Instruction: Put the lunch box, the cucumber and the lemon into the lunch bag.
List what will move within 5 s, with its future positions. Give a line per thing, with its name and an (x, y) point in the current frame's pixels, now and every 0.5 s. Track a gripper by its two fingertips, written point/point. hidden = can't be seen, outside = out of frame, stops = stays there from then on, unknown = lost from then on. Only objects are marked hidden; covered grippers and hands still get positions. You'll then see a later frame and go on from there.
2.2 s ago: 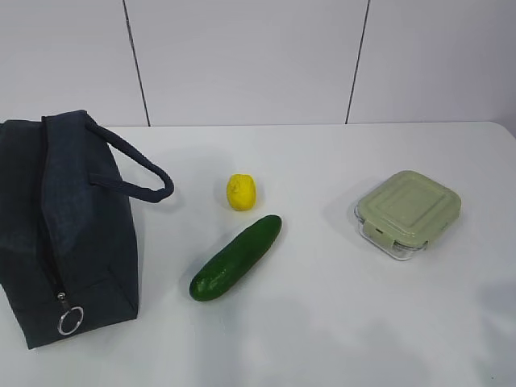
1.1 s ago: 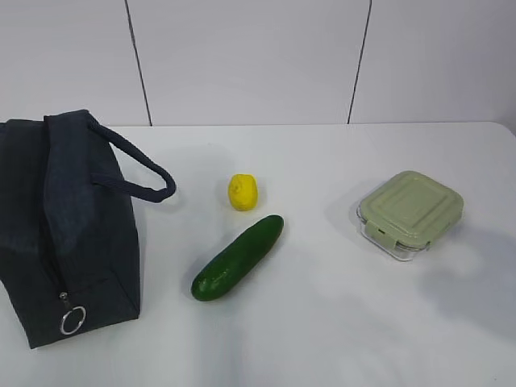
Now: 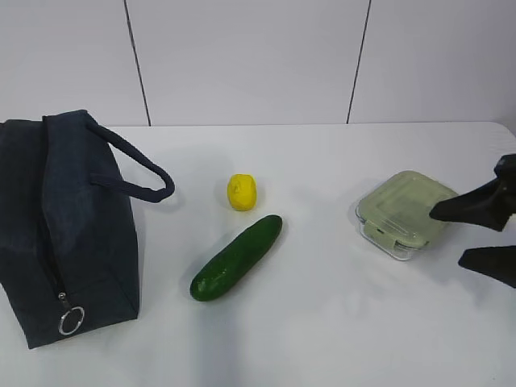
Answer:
robot's right gripper: (436, 216)/(461, 257) (436, 196)/(453, 232) (431, 230)/(446, 265) (447, 211)/(459, 244) (439, 221)/(452, 251) (443, 227)/(461, 259) (441, 217)/(459, 252) (433, 220)/(449, 255) (430, 210)/(445, 244) (425, 211)/(438, 243) (411, 211)/(425, 243)

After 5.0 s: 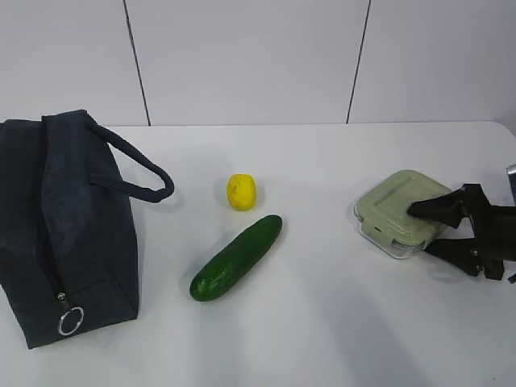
green-lidded lunch box: (406, 214) (403, 211) (401, 210) (401, 210) (401, 210) (401, 210) (399, 210) (399, 210) (399, 210) (395, 212) (392, 212)
robot's right gripper: (412, 211)/(426, 243) (412, 203)/(426, 233) (412, 203)/(426, 235) (414, 207)/(427, 235) (414, 206)/(426, 234) (414, 208)/(425, 232) (414, 208)/(425, 231) stops

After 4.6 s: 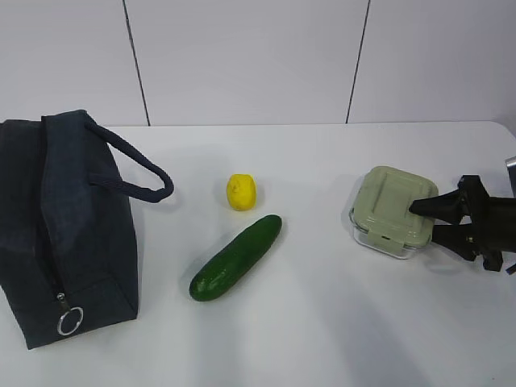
green-lidded lunch box: (393, 212) (392, 212) (388, 213) (384, 214) (383, 216) (386, 205) (391, 188) (394, 169) (381, 145) (340, 120) (299, 96)
robot's left gripper: outside outside outside outside outside outside outside outside outside outside outside/(3, 155)
robot's right gripper: (414, 209)/(423, 229) (412, 209)/(421, 229) (408, 212)/(417, 230) (406, 211)/(414, 230) (405, 214)/(413, 233) (408, 202)/(416, 220) (413, 184)/(421, 203) (420, 165)/(427, 184) (409, 145)/(416, 166) (358, 121)/(366, 142) (319, 90)/(327, 112)

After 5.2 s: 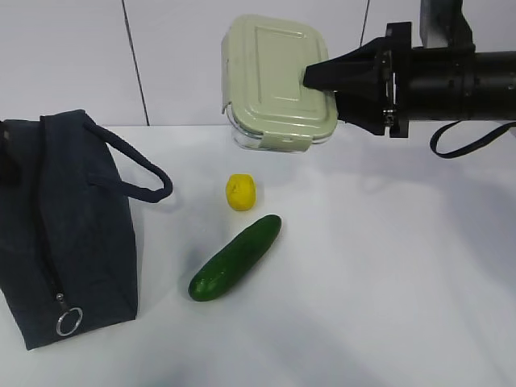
green-lidded lunch box: (279, 84) (220, 78) (176, 77) (159, 99) (141, 134) (148, 160) (155, 172) (142, 162) (128, 198) (125, 209) (138, 219)
navy lunch bag: (64, 230) (71, 231) (91, 231) (106, 222) (101, 224) (91, 220) (90, 209) (109, 193) (105, 198) (104, 202) (121, 212)
robot's left gripper: outside/(15, 177) (24, 194)/(25, 194) (57, 187)/(57, 187) (74, 174)/(74, 174) (80, 169)/(80, 169) (84, 163)/(84, 163) (98, 144)/(98, 144) (120, 123)/(120, 123) (127, 130)/(127, 130) (128, 130)/(128, 130) (126, 135)/(127, 135)
robot's right gripper: (306, 80)/(313, 103) (248, 71)/(258, 96) (208, 64)/(223, 88) (185, 82)/(205, 104) (161, 121)/(182, 142) (175, 134)/(196, 153) (176, 161)/(196, 178) (155, 147)/(177, 165) (136, 188)/(158, 203) (137, 199)/(159, 214) (131, 195)/(154, 212)

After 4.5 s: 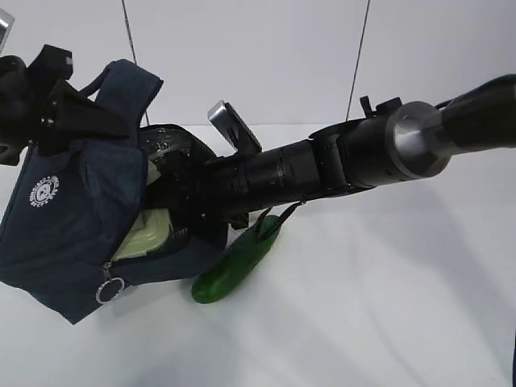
green-lidded lunch box: (125, 209) (139, 220) (148, 229) (143, 232) (139, 233) (133, 240) (114, 245) hidden hidden hidden hidden
green cucumber: (236, 260) (244, 262) (249, 264) stops
navy lunch bag: (104, 202) (122, 212) (135, 220) (132, 219) (129, 221) (122, 223) (103, 232) (91, 236) (86, 238) (81, 240) (79, 240)
robot's left gripper: (128, 130)/(128, 130) (127, 135)/(127, 135) (128, 135)/(128, 135) (116, 131)/(116, 131) (116, 132)/(116, 132) (98, 141)/(98, 141) (61, 177)/(61, 177) (28, 195)/(28, 195) (14, 210)/(14, 210) stops
robot's right gripper: (137, 199)/(159, 214) (131, 195)/(154, 212) (126, 188)/(147, 207) (168, 153)/(181, 176) (176, 137)/(188, 163) (177, 150)/(193, 170) (217, 159)/(241, 167) (256, 196)/(287, 192) (237, 220)/(269, 218) (233, 231)/(264, 231) (229, 231)/(260, 231)

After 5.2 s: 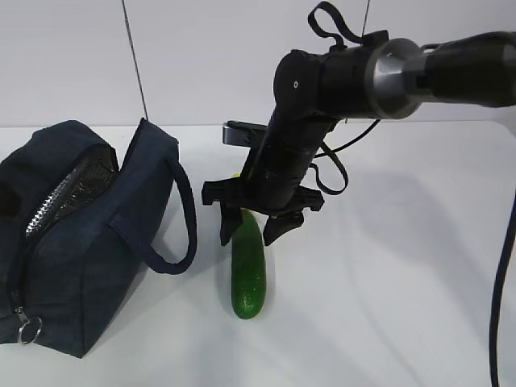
green cucumber: (248, 264) (248, 264) (248, 264) (251, 267) (255, 272) (255, 263) (135, 169) (88, 102) (95, 138) (108, 196) (101, 217)
robot's right gripper: (226, 238)/(261, 239) (222, 249)/(265, 249) (221, 261)/(264, 262) (230, 264)/(258, 265) (236, 271)/(263, 270) (247, 271)/(276, 268) (121, 175)/(153, 189) (72, 77)/(98, 108) (62, 129)/(86, 154) (84, 192)/(112, 206) (90, 216)/(117, 230)

